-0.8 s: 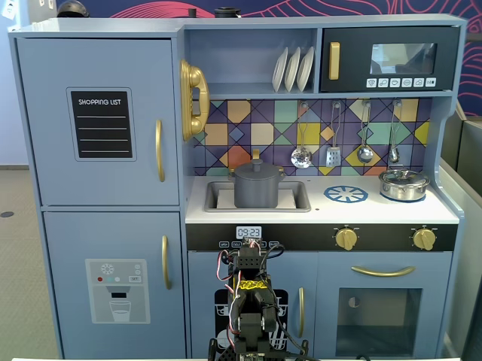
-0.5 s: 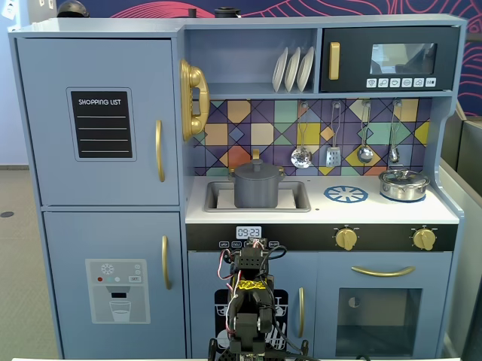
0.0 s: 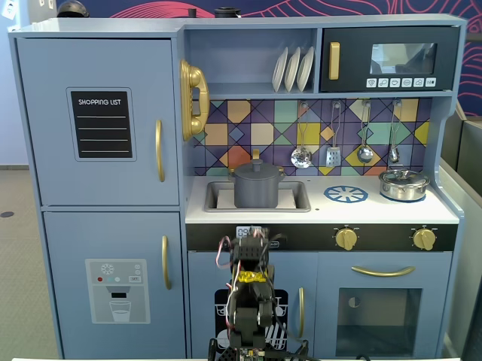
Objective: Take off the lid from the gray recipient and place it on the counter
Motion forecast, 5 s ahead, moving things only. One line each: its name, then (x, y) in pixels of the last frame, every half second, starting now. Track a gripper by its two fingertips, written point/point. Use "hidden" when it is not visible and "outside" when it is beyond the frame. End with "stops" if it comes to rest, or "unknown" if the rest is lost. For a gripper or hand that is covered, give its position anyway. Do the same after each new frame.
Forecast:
gray pot lid: (257, 170) (257, 170) (257, 170) (257, 170) (257, 170) (260, 168) (267, 163) (275, 158) (304, 173) (333, 189) (338, 201)
black robot gripper: (255, 239)/(259, 239) (248, 193)/(256, 193) (248, 170)/(261, 170) (251, 166)/(266, 166) (253, 164)/(264, 164) (257, 162)/(264, 162) (264, 157)/(272, 157) (272, 151)/(279, 152) (301, 167)/(308, 168) (329, 183)/(337, 183) (335, 194)/(343, 195)

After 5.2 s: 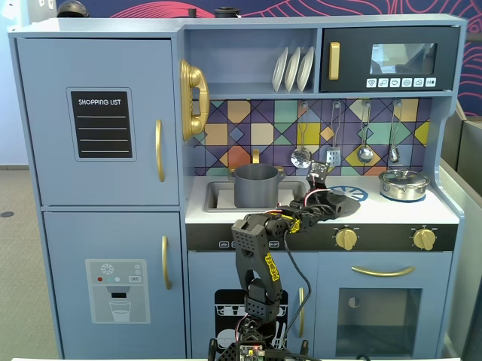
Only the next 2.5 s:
black robot gripper: (335, 198)/(343, 199) (335, 198)/(343, 199) (335, 199)/(352, 202) (305, 215)/(320, 217) (275, 231)/(289, 232) (252, 244)/(264, 244)

